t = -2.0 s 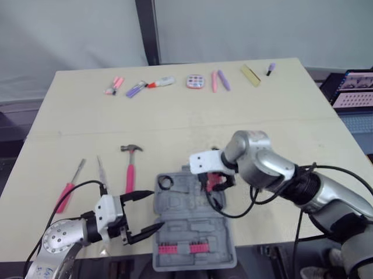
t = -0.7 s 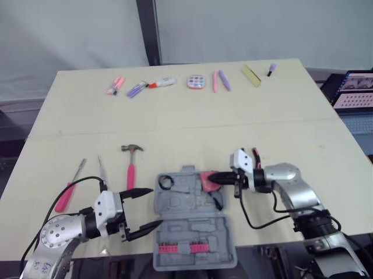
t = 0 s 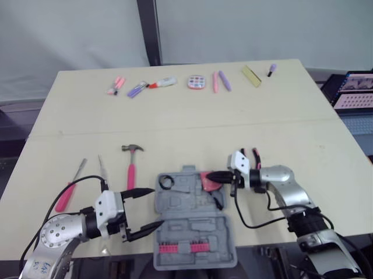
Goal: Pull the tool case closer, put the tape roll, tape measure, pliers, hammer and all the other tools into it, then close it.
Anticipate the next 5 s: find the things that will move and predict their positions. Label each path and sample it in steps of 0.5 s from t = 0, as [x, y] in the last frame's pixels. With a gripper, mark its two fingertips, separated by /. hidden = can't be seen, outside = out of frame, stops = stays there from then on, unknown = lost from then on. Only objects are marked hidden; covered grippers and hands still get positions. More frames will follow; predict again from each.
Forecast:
right gripper: [206, 175]/[206, 177] [206, 177]/[206, 179] [204, 171]/[204, 173] [209, 168]/[206, 180] [209, 170]/[208, 179] [209, 172]/[209, 177] [210, 171]/[209, 179] [210, 171]/[208, 180] [210, 169]/[207, 182] [210, 168]/[206, 183] [209, 175]/[207, 183]

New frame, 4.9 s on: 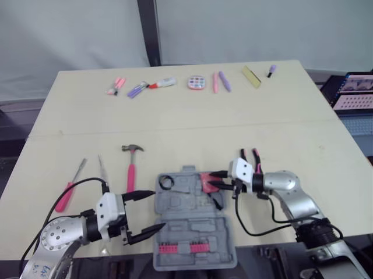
left gripper: [156, 192]/[166, 223] [156, 192]/[167, 223] [156, 193]/[167, 223] [157, 193]/[167, 224] [156, 193]/[167, 224] [154, 191]/[165, 221] [149, 191]/[160, 220] [131, 206]/[143, 237] [134, 205]/[145, 237] [148, 197]/[157, 230] [162, 190]/[169, 223]
right gripper: [209, 174]/[207, 183] [210, 178]/[209, 185] [208, 178]/[207, 185] [206, 178]/[205, 185] [207, 178]/[206, 185] [212, 178]/[211, 185] [220, 180]/[219, 187] [246, 206]/[240, 237] [252, 210]/[245, 237] [260, 199]/[248, 218] [267, 189]/[251, 198]

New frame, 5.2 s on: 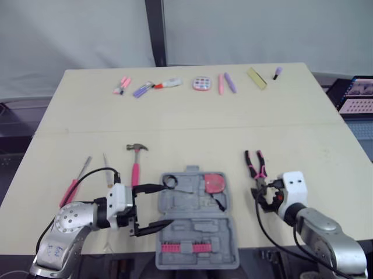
pink and black pliers: [257, 172] [256, 172] [255, 171] [254, 164] [238, 162] [204, 183] [188, 195] [184, 198] [182, 201] stops
black tape roll: [170, 182] [169, 182] [168, 182] [166, 183] [166, 183] [166, 183] [165, 183] [164, 183] [163, 183] stops
left gripper: [167, 187]/[174, 220] [171, 187]/[177, 219] [174, 187]/[180, 217] [174, 185]/[182, 216] [167, 181]/[175, 212] [149, 187]/[158, 217] [138, 195]/[148, 224] [133, 196]/[145, 226] [132, 196]/[144, 226] [132, 196]/[145, 226] [138, 195]/[149, 225]
right gripper: [270, 185]/[252, 190] [267, 179]/[251, 186] [263, 177]/[252, 183] [261, 174]/[257, 177] [251, 169]/[247, 174] [222, 184]/[220, 192] [207, 193]/[205, 201] [201, 196]/[200, 202] [199, 197]/[198, 204] [198, 198]/[197, 205] [189, 193]/[190, 203]

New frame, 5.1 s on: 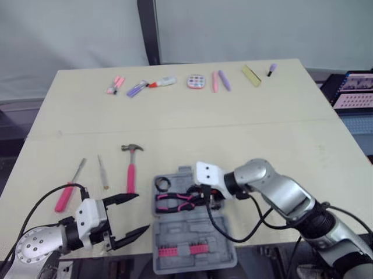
pink tape measure: hidden hidden hidden [207, 183] [207, 184] [208, 185] [210, 185] [211, 184] [212, 184] stops
black tape roll: [162, 185] [162, 185] [162, 185] [162, 185] [163, 185] [164, 186] [166, 185] [166, 185] [167, 184] stops
left gripper: [139, 195]/[150, 225] [143, 193]/[154, 223] [145, 193]/[156, 223] [146, 194]/[156, 225] [146, 194]/[156, 225] [147, 193]/[158, 223] [148, 192]/[160, 221] [148, 188]/[160, 215] [141, 192]/[154, 217] [130, 207]/[144, 228] [142, 213]/[145, 220]
right gripper: [187, 192]/[189, 202] [184, 195]/[184, 202] [182, 198]/[182, 202] [181, 200]/[181, 203] [181, 200]/[181, 204] [182, 201]/[182, 205] [184, 202]/[184, 205] [212, 194]/[212, 197] [238, 194]/[236, 203] [257, 203]/[249, 223] [254, 212]/[252, 218]

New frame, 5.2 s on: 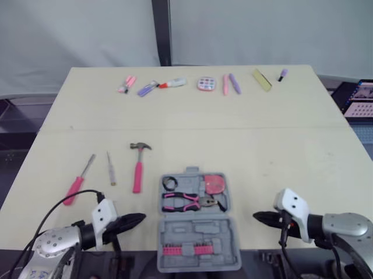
grey tool case: [198, 220] [196, 220] [198, 220] [200, 218] [201, 215] [203, 209] [202, 205] [201, 201] [201, 198] [200, 195] [200, 193]
pink tape measure: [214, 184] [214, 184] [216, 184] [219, 183] [217, 179] [218, 174] [219, 172] [218, 168] [217, 166] [217, 164] [216, 162]
pink and black pliers: [188, 202] [187, 202] [189, 201] [192, 199] [192, 197] [193, 192] [194, 189] [193, 184] [193, 182] [193, 179] [192, 177]
black tape roll: [170, 183] [169, 183] [171, 182] [174, 181] [173, 179] [175, 174] [176, 171] [175, 168] [175, 165] [175, 163] [175, 161]
left gripper: [146, 215]/[146, 217] [153, 211]/[153, 213] [161, 210]/[161, 212] [167, 210]/[167, 212] [170, 210]/[170, 212] [172, 204]/[172, 206] [172, 200]/[172, 201] [172, 196]/[172, 198] [172, 193]/[172, 195] [172, 190]/[172, 192] [171, 188]/[171, 190]
right gripper: [253, 214]/[253, 216] [244, 212]/[244, 214] [236, 212]/[236, 214] [230, 212]/[230, 214] [229, 207]/[229, 209] [230, 201]/[230, 203] [230, 199]/[230, 201] [229, 194]/[229, 196] [228, 191]/[228, 193] [227, 189]/[227, 190] [226, 187]/[226, 188]

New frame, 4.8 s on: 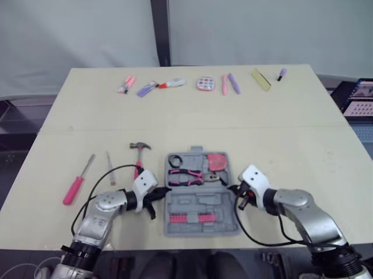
left gripper: [171, 188]/[171, 190] [170, 187]/[170, 188] [170, 185]/[170, 187] [161, 181]/[161, 183] [121, 202]/[121, 203] [106, 199]/[120, 204] [92, 195]/[117, 200] [83, 184]/[110, 184] [87, 178]/[114, 177] [91, 172]/[118, 170] [94, 168]/[121, 166]
right gripper: [227, 187]/[227, 189] [226, 186]/[226, 188] [225, 185]/[225, 187] [238, 189]/[238, 191] [251, 203]/[251, 205] [256, 199]/[252, 216] [259, 194]/[251, 224] [252, 188]/[244, 218] [252, 188]/[243, 217] stops

